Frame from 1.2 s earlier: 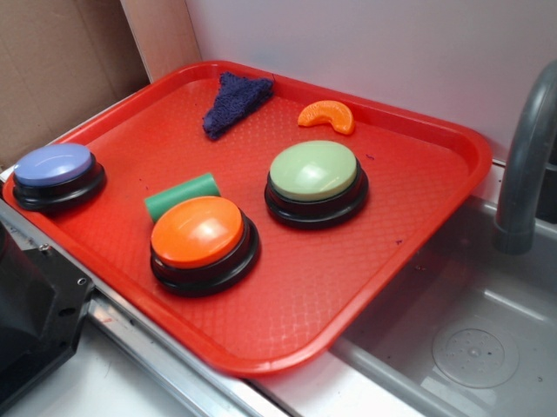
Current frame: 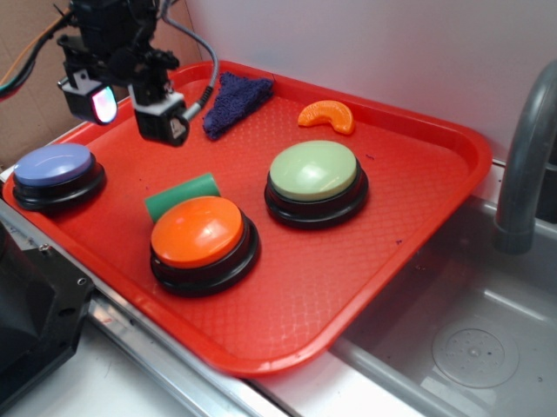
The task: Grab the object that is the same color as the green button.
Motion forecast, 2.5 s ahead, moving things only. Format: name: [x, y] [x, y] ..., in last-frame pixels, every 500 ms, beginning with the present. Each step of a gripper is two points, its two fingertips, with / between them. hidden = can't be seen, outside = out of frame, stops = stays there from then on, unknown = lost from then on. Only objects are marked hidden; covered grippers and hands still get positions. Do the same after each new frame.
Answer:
green cylinder: [183, 198] [183, 198] [180, 194] [154, 151] [113, 82] [73, 14]
robot's right gripper: [105, 125]/[163, 140] [137, 175]/[196, 190] [158, 200]/[216, 216] [154, 199]/[195, 212] [101, 106]/[137, 116] outside

